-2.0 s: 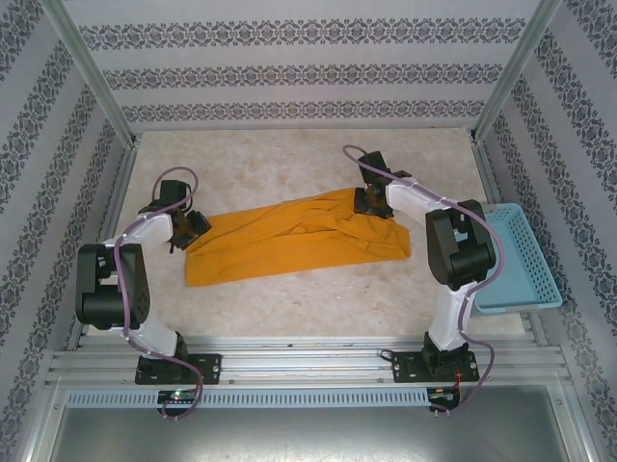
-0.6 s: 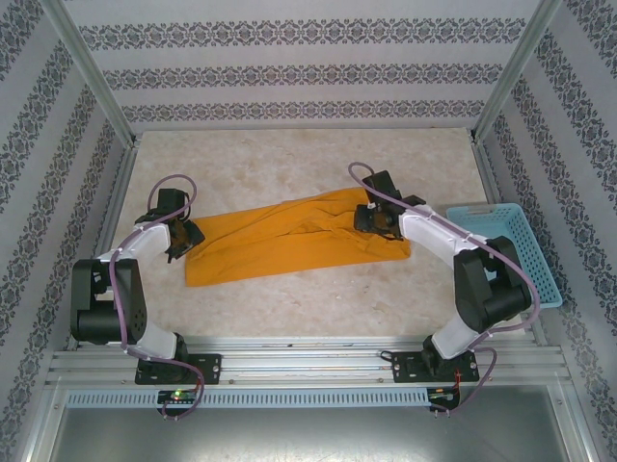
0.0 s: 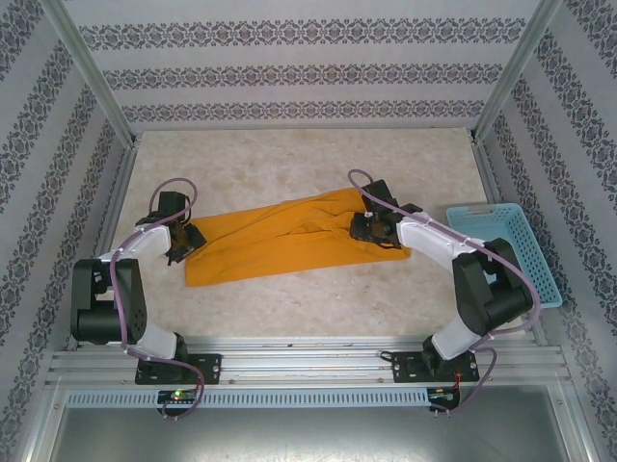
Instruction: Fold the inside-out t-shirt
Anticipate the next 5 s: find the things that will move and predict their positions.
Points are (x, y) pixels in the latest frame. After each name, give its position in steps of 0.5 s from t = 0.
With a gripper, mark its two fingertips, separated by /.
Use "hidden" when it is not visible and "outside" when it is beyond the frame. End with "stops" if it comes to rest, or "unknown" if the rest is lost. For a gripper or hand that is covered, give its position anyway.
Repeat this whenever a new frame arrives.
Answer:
robot's left gripper: (185, 251)/(198, 243) (187, 252)/(199, 243) (191, 252)/(201, 245) (192, 241)/(192, 241) (183, 239)/(184, 239) (178, 242)/(182, 239) (183, 248)/(193, 241) (190, 251)/(194, 248) (191, 244)/(191, 244) (186, 207)/(186, 207) (186, 227)/(186, 227)
robot's right gripper: (356, 230)/(365, 232) (356, 219)/(362, 220) (361, 214)/(362, 214) (363, 215)/(363, 215) (356, 263)/(356, 263) (356, 263)/(369, 265) (378, 232)/(390, 237) (385, 231)/(386, 232) (398, 219)/(398, 219) (396, 188)/(397, 188) (395, 224)/(396, 224)

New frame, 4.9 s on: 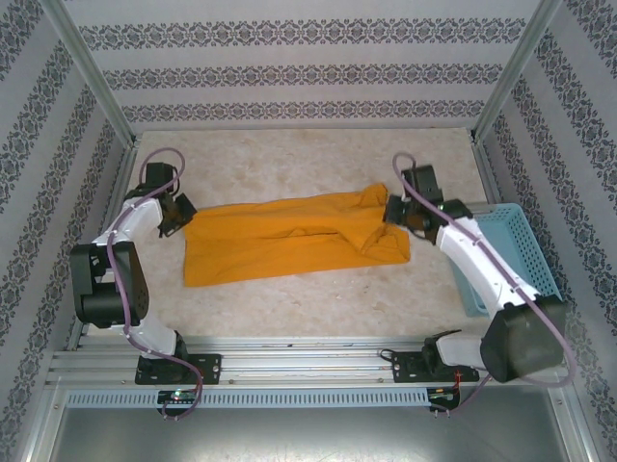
robot's left gripper: (184, 219)/(185, 219) (189, 243)/(189, 243) (181, 224)/(182, 223) (175, 242)/(188, 233) (196, 218)/(212, 209) (192, 217)/(199, 211) (189, 216)/(200, 206) (198, 224)/(209, 215) (197, 224)/(207, 216) (178, 225)/(193, 214) (171, 235)/(181, 228)
robot's right gripper: (395, 210)/(396, 210) (394, 246)/(395, 246) (389, 241)/(390, 242) (387, 239)/(404, 244) (363, 194)/(376, 198) (379, 189)/(386, 192) (377, 189)/(389, 195) (366, 205)/(374, 207) (370, 197)/(375, 199) (368, 202)/(383, 207) (371, 199)/(371, 200)

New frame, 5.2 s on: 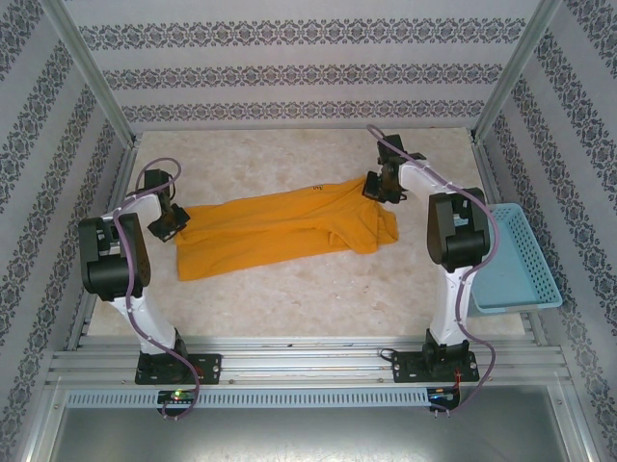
orange t-shirt: (288, 227) (288, 222) (288, 218) (292, 220) (300, 223) (309, 226) (302, 232) (286, 239) (274, 241) stops
robot's left gripper: (174, 231)/(177, 229) (176, 226)/(176, 225) (175, 228)/(187, 218) (181, 233)/(194, 222) (187, 234)/(201, 224) (201, 235)/(217, 226) (220, 247)/(232, 240) (221, 250)/(231, 244) (222, 251)/(227, 247) (215, 255)/(224, 247) (208, 231)/(224, 223)
robot's right gripper: (372, 197)/(373, 197) (377, 177)/(377, 177) (367, 189)/(392, 196) (353, 194)/(369, 196) (373, 207)/(374, 207) (401, 197)/(402, 197) (368, 174)/(368, 174) (290, 204)/(291, 204) (251, 221)/(252, 220) (228, 230)/(245, 227) (283, 202)/(304, 199)

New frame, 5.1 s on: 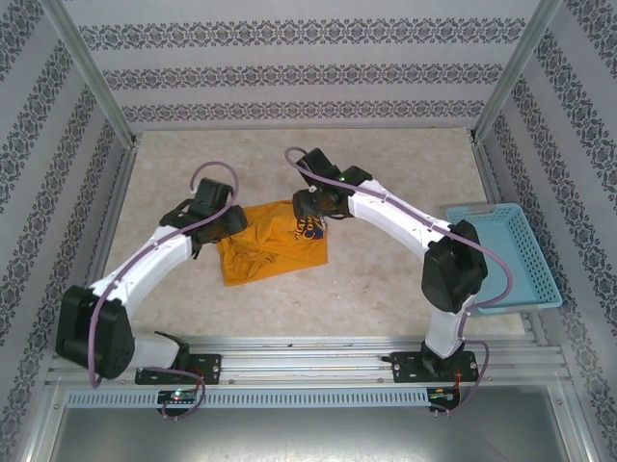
orange t-shirt: (271, 242) (271, 242) (283, 244) (295, 247) (307, 249) stops
robot's left gripper: (221, 225)/(238, 219) (244, 234)/(251, 233) (226, 257)/(227, 257) (231, 255)/(232, 255) (265, 215)/(271, 214) (264, 222)/(279, 222) (270, 220)/(281, 221) (259, 207)/(274, 207) (262, 214)/(270, 215) (255, 215)/(255, 215) (252, 216)/(252, 216)
robot's right gripper: (300, 208)/(322, 206) (317, 210)/(338, 209) (291, 206)/(307, 204) (321, 236)/(332, 236) (336, 261)/(352, 263) (329, 225)/(343, 227) (328, 233)/(332, 234) (331, 223)/(331, 223) (332, 221)/(333, 221) (345, 202)/(346, 203) (342, 182)/(343, 182)

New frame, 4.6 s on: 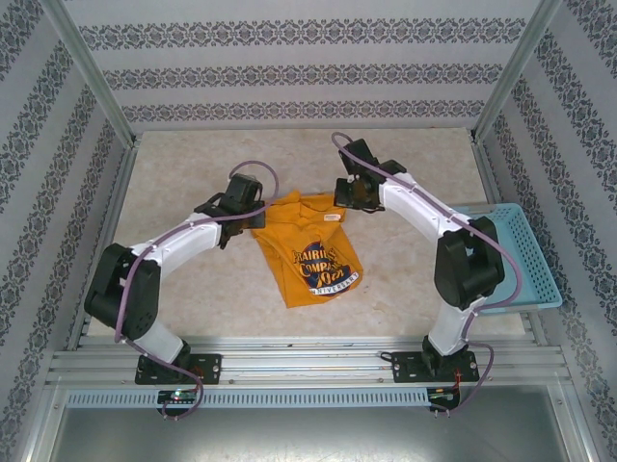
orange t-shirt: (308, 248) (308, 245) (308, 242) (308, 242) (308, 242) (308, 243) (305, 240) (302, 237) (301, 239) (301, 239) (305, 229)
robot's left gripper: (253, 213)/(253, 213) (251, 219)/(252, 219) (243, 218)/(245, 218) (255, 202)/(278, 204) (271, 200)/(286, 204) (275, 198)/(289, 202) (280, 198)/(280, 199) (255, 179)/(255, 179) (253, 200)/(253, 200) (254, 195)/(254, 195) (253, 192)/(256, 192)
robot's right gripper: (346, 201)/(346, 201) (341, 180)/(342, 180) (344, 177)/(345, 177) (332, 187)/(348, 187) (350, 203)/(367, 206) (351, 199)/(369, 202) (351, 203)/(369, 206) (342, 196)/(360, 198) (317, 195)/(333, 194) (319, 186)/(319, 186) (327, 168)/(328, 168)

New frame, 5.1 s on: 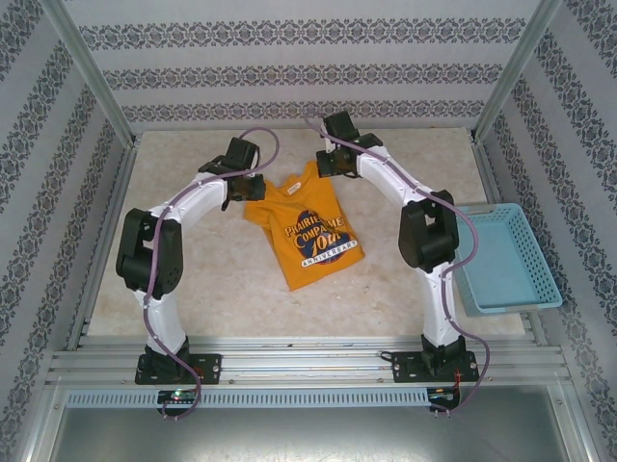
orange t-shirt: (307, 226) (310, 227) (313, 228) (318, 223) (319, 224) (319, 225) (318, 225) (319, 224) (317, 226) (317, 225) (318, 220)
robot's left gripper: (252, 191)/(257, 191) (243, 212)/(262, 209) (273, 229)/(278, 228) (277, 237)/(277, 237) (264, 223)/(279, 220) (262, 210)/(279, 204) (279, 202)/(280, 202) (284, 190)/(284, 190) (262, 214)/(269, 211) (265, 217)/(278, 209) (277, 204)/(282, 201)
robot's right gripper: (327, 167)/(327, 167) (332, 172)/(332, 172) (339, 180)/(339, 180) (337, 158)/(337, 158) (331, 161)/(339, 160) (326, 173)/(344, 172) (322, 177)/(334, 178) (327, 180)/(337, 180) (325, 177)/(339, 178) (321, 180)/(339, 180) (321, 188)/(328, 188)

